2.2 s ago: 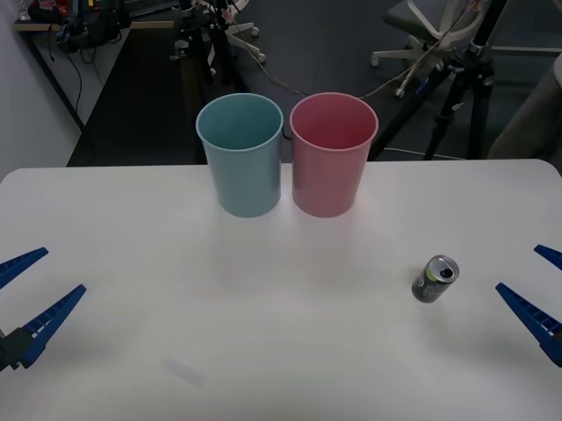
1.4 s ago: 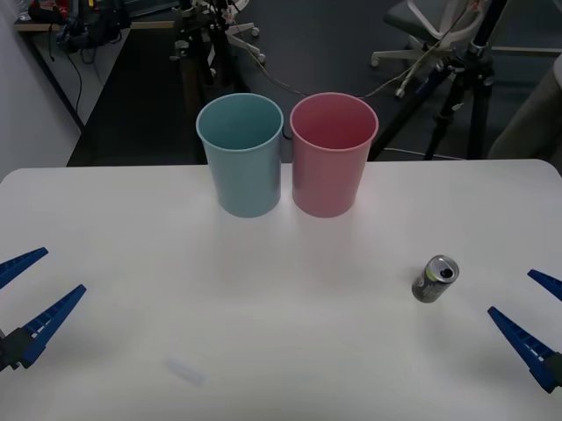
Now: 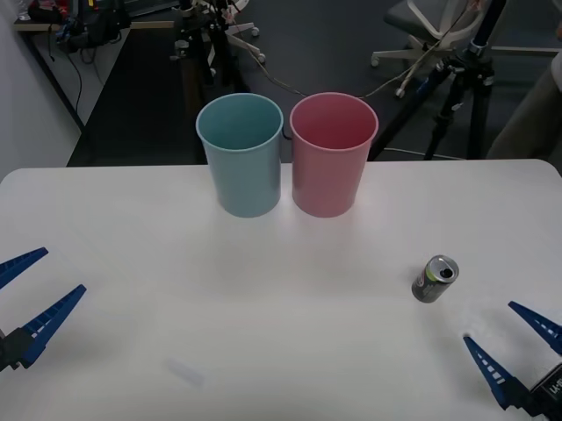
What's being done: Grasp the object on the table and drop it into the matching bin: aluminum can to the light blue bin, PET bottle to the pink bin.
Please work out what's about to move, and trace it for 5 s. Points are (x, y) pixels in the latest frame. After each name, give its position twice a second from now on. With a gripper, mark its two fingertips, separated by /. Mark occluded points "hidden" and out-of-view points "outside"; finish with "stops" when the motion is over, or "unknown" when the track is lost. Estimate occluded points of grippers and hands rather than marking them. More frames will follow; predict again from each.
aluminum can: (436, 279) (436, 279) (436, 279) (436, 279) (435, 279) (435, 280) (434, 280) (435, 279) (437, 272) (437, 260) (426, 228)
robot's right gripper: (472, 339)/(513, 308) (451, 324)/(492, 295) (432, 312)/(472, 283) (419, 299)/(459, 272) (408, 290)/(448, 263) (400, 282)/(438, 255) (400, 281)/(437, 255) (415, 272)/(425, 265) (420, 267)/(423, 266) (425, 252)/(427, 250) (412, 217)/(415, 215)

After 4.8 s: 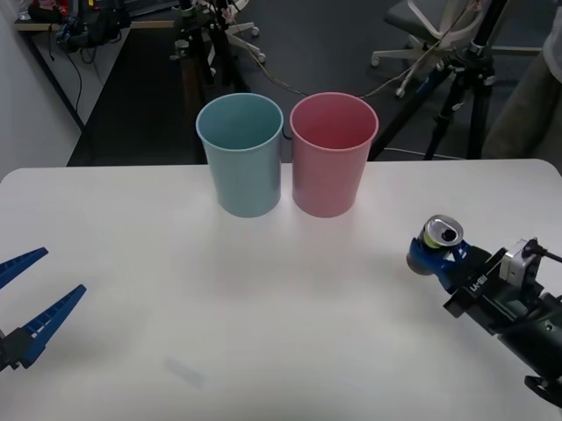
aluminum can: (435, 245) (412, 203) (369, 156) (324, 109) (282, 67) (260, 60) (249, 62) (247, 83) (250, 136) (252, 166) (252, 166)
robot's right gripper: (419, 235)/(421, 232) (396, 192)/(400, 190) (348, 140)/(352, 137) (305, 89)/(309, 87) (266, 54)/(270, 53) (248, 46)/(252, 45) (236, 49)/(240, 48) (232, 50)/(240, 48) (209, 56)/(260, 42) (208, 56)/(262, 41) (243, 80)/(297, 60)

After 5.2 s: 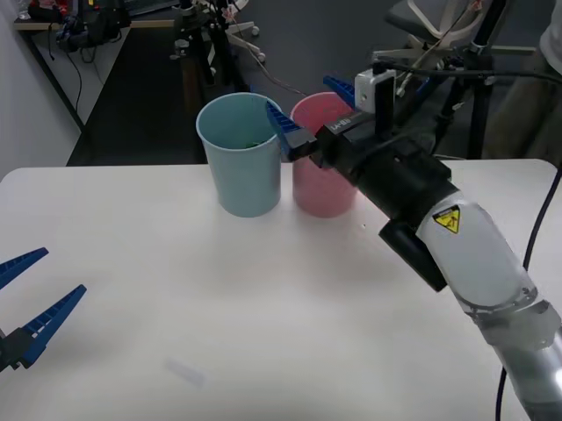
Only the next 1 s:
robot's right gripper: (271, 104)/(324, 82) (351, 145)/(398, 116) (451, 207)/(493, 172)

